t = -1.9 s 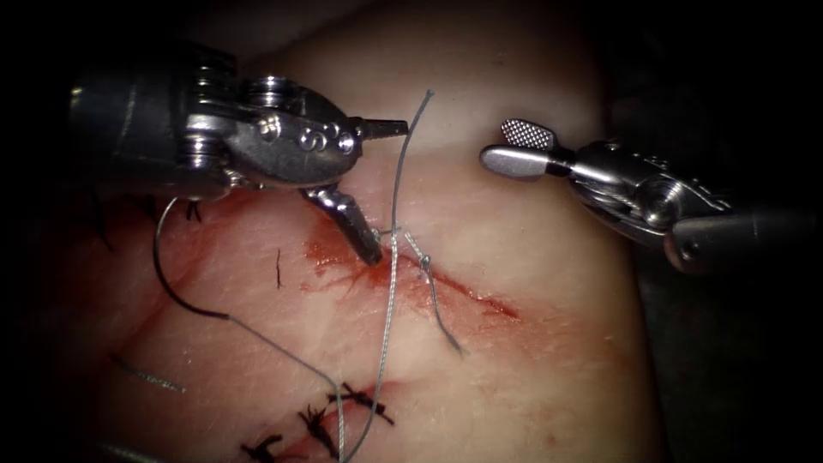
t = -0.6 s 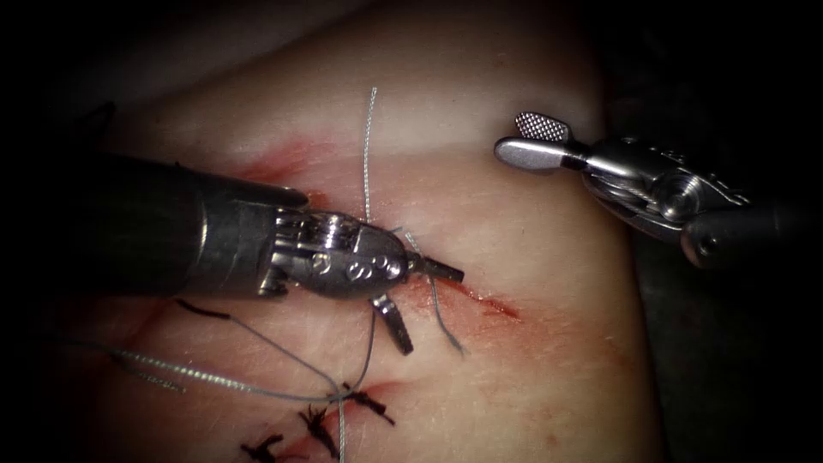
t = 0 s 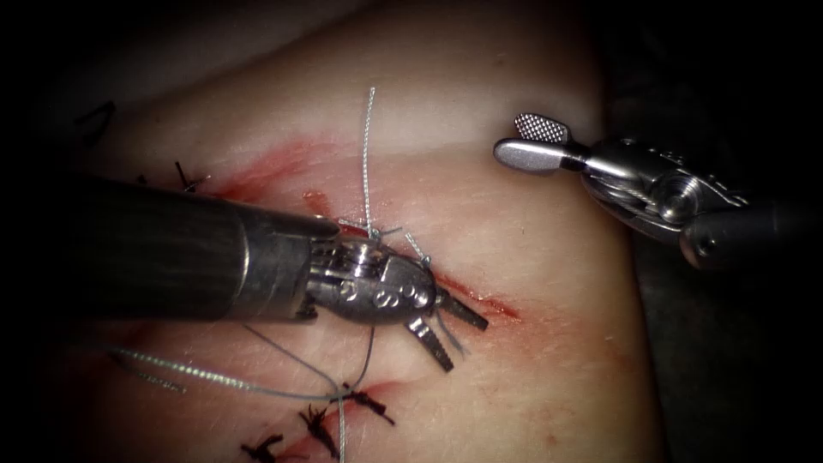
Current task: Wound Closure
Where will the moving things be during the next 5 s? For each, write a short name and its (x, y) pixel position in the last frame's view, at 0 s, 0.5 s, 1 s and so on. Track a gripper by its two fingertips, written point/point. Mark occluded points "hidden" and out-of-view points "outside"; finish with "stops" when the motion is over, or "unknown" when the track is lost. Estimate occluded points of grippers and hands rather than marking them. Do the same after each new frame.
short grey thread piece: (440, 320) (442, 320) (447, 235) (444, 202) (442, 193) (441, 190) (440, 189) (439, 189) (439, 186) (433, 166) (376, 125)
left gripper: (486, 325)/(450, 369) (473, 338)/(465, 352) (477, 218)/(472, 234) (473, 173)/(470, 188) (470, 162)/(467, 176) (468, 159)/(465, 175) (468, 159)/(465, 175) (468, 159)/(465, 175) (468, 159)/(465, 174) (459, 145)/(457, 161) (401, 100)/(398, 116)
right gripper: (495, 149)/(516, 122) (495, 150)/(516, 122) (516, 176)/(534, 142) (505, 236)/(521, 196) (437, 255)/(457, 213) (393, 244)/(414, 203) (362, 236)/(384, 195) (355, 233)/(370, 203) (354, 230)/(362, 213) (360, 222)/(368, 208) (384, 212)/(404, 173)

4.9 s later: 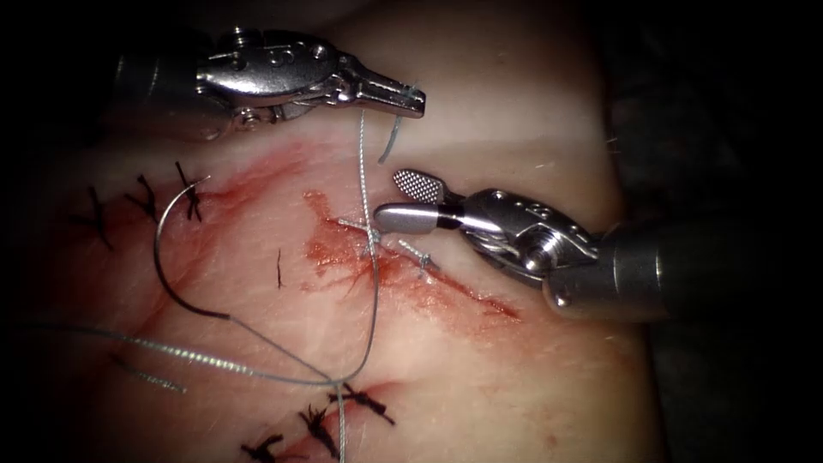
short grey thread piece: (399, 123) (284, 132) (198, 134) (246, 126) (283, 166) (295, 145) (307, 123) (314, 111) stops
left gripper: (424, 98)/(422, 114) (306, 111)/(303, 124) (219, 114)/(216, 125) (267, 99)/(266, 108) (288, 84)/(300, 152) (272, 95)/(265, 165) (255, 107)/(231, 177) (214, 159)/(189, 211) (163, 228)/(139, 262) (164, 239)/(125, 281) (179, 252)/(144, 285)
right gripper: (375, 215)/(395, 175) (420, 203)/(438, 166) (455, 195)/(471, 158) (451, 197)/(467, 161) stops

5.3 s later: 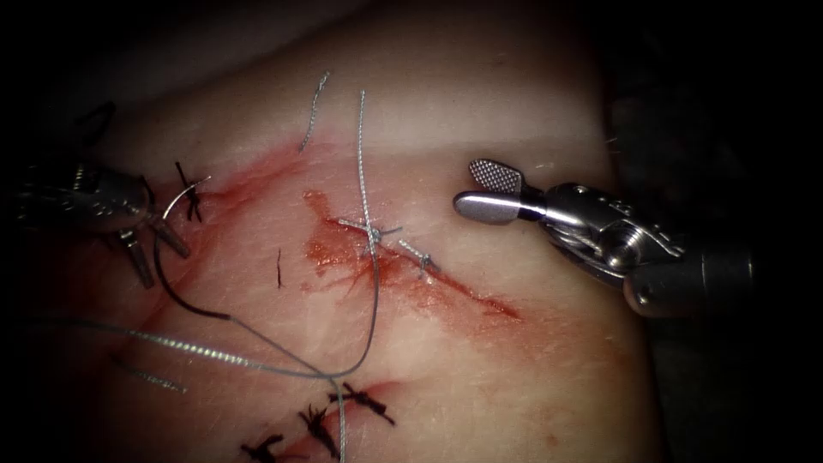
curved suture needle: (162, 274) (154, 250) (160, 190) (177, 106) (193, 22) (277, 81) (328, 106) (264, 16) (318, 60) (399, 128) (433, 153)
long grey suture thread: (288, 360) (294, 327) (293, 290) (288, 251) (283, 212) (379, 186) (455, 172) (453, 201) (449, 206) (458, 213) (465, 220)
left gripper: (186, 255)/(149, 286) (173, 262)/(155, 277) (167, 217)/(157, 225) (167, 138)/(158, 144) (167, 59)/(159, 63) (249, 111)/(242, 116) (299, 128)/(293, 135) (242, 35)/(236, 41) (299, 76)/(292, 83) (381, 146)/(374, 153) (415, 172)/(409, 179)
right gripper: (453, 202)/(468, 166) (454, 202)/(469, 166) (456, 192)/(472, 157) (459, 175)/(476, 142) (462, 158)/(480, 127) (479, 117)/(503, 98) (522, 121)/(546, 108) (652, 296)/(656, 265) (602, 269)/(601, 236) (495, 143)/(515, 126) (450, 97)/(476, 90)

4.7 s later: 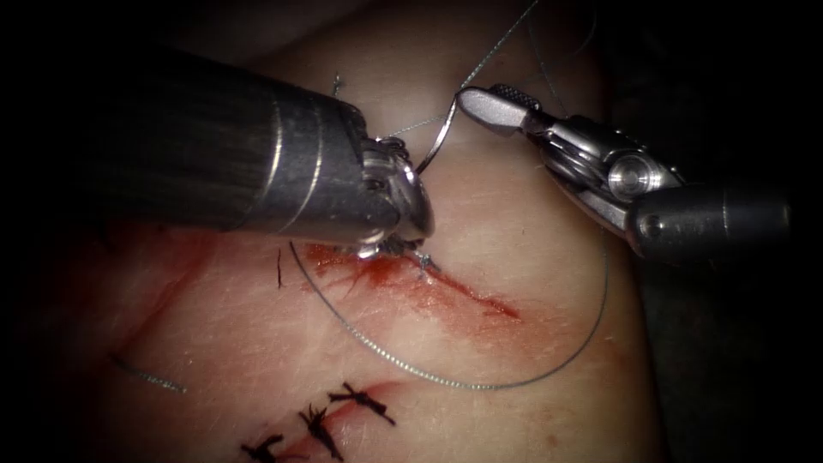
curved suture needle: (430, 156) (435, 151) (441, 147) (453, 146) (469, 146) (446, 144) (419, 143) (411, 150) (403, 157) stops
long grey suture thread: (463, 219) (466, 221) (468, 223) (477, 218) (489, 208) (519, 222) (546, 237) (541, 235) (536, 232) stops
left gripper: (411, 176)/(405, 183) (417, 169)/(411, 177) (423, 162)/(417, 171) (403, 134)/(397, 141) (366, 91)/(360, 95) (374, 135)/(365, 150) (390, 190)/(380, 215) (401, 203)/(391, 221) (411, 215)/(402, 228) (416, 221)/(410, 229) (419, 215)/(415, 221)
right gripper: (458, 96)/(490, 89) (445, 97)/(467, 90) (433, 98)/(444, 92) (445, 87)/(452, 81) (473, 70)/(480, 62) (444, 68)/(453, 51) (408, 70)/(417, 46) (397, 81)/(405, 56) (386, 92)/(393, 67) (384, 99)/(390, 73) (386, 97)/(416, 41)

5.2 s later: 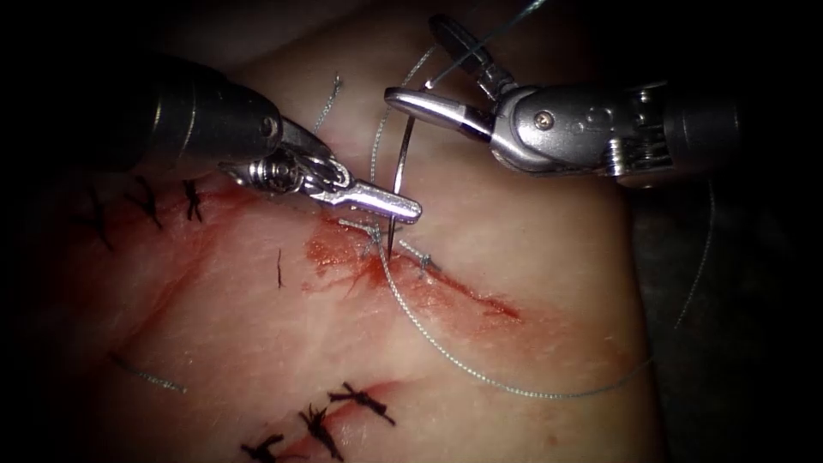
curved suture needle: (403, 157) (400, 166) (401, 185) (406, 177) (410, 168) (524, 179) (527, 213) (511, 224) (510, 226) (495, 241) (486, 247)
long grey suture thread: (527, 231) (538, 231) (549, 231) (533, 225) (517, 219) (541, 219) (559, 213) (563, 214) (560, 219) (556, 231) (553, 236)
left gripper: (420, 210)/(417, 217) (417, 215)/(413, 221) (418, 229)/(414, 234) (423, 226)/(418, 234) (428, 223)/(422, 234) (411, 184)/(401, 157) (448, 252)/(443, 252) (463, 296)/(458, 307) (474, 318)/(469, 330) stops
right gripper: (386, 95)/(433, 19) (408, 152)/(441, 72) (399, 149)/(428, 72) (405, 124)/(423, 75) (411, 99)/(418, 78) (518, 117)/(529, 98) (519, 159)/(531, 139) (506, 167)/(517, 147) (502, 175)/(512, 156) (485, 197)/(494, 180) (477, 206)/(486, 188)

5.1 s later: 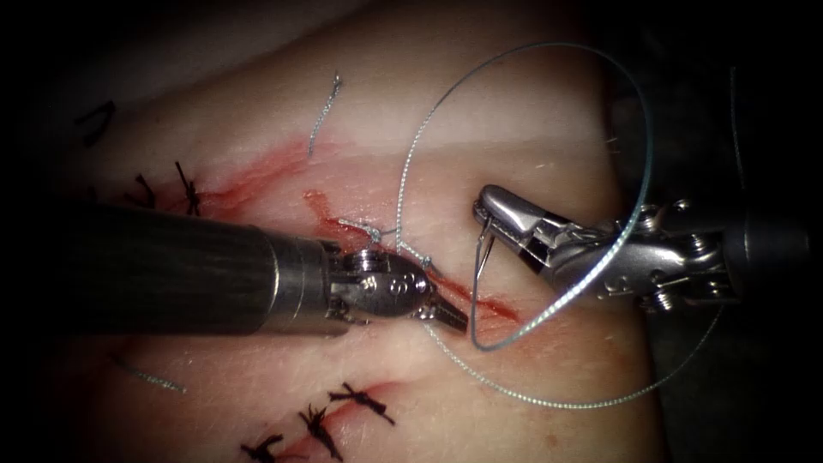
curved suture needle: (485, 248) (484, 252) (483, 257) (480, 261) (475, 264) (473, 268) (471, 273) (472, 271) (484, 241) (482, 247) (475, 262)
long grey suture thread: (553, 237) (552, 238) (552, 240) (555, 237) (561, 233) (563, 225) (564, 217) (563, 212) (557, 218) (556, 225) (554, 237)
left gripper: (468, 320)/(463, 332) (468, 320)/(462, 331) (467, 319)/(462, 331) (463, 322)/(458, 334) (458, 328)/(452, 340) (455, 330)/(449, 341) stops
right gripper: (476, 207)/(485, 189) (474, 211)/(483, 193) (473, 216)/(482, 198) (469, 220)/(478, 202) (464, 224)/(472, 206) (461, 223)/(469, 205) (458, 222)/(467, 203) (458, 215)/(466, 197) (464, 192)/(471, 174) (462, 201)/(468, 183) (454, 220)/(460, 202)

